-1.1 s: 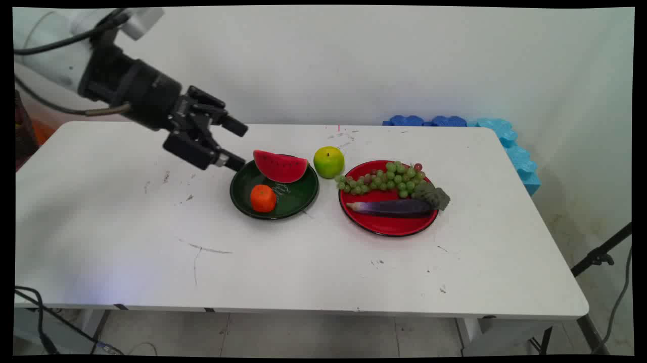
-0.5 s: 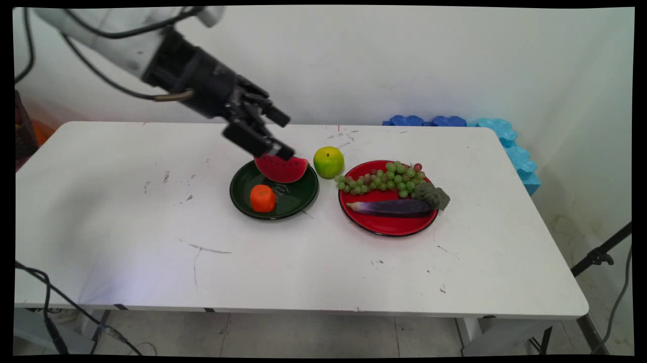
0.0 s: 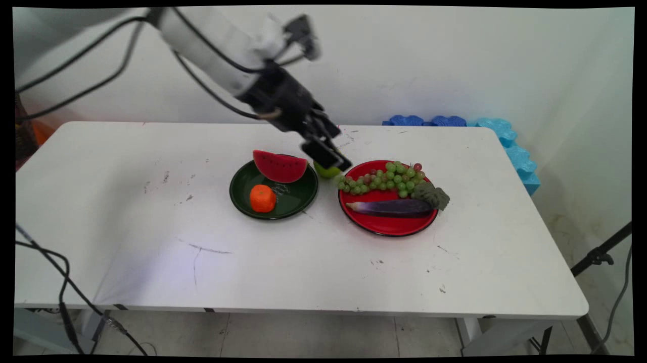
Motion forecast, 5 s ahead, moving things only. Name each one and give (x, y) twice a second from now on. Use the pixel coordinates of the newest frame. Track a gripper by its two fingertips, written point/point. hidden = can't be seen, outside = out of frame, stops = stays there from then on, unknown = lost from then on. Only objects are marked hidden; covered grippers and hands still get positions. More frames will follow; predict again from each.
purple eggplant: (392, 208) (392, 208) (392, 208) (392, 208) (392, 208) (384, 202) (374, 196) (364, 189) (351, 216) (339, 245) (337, 262)
black two-finger gripper: (347, 167)/(338, 133) (371, 188)/(364, 155) (382, 206)/(380, 174) (391, 217)/(389, 188) (394, 220)/(391, 196) (384, 213)/(382, 191) (372, 205)/(371, 185) (360, 197)/(360, 179) (349, 225)/(350, 206) (339, 255)/(341, 235) (337, 271)/(340, 250)

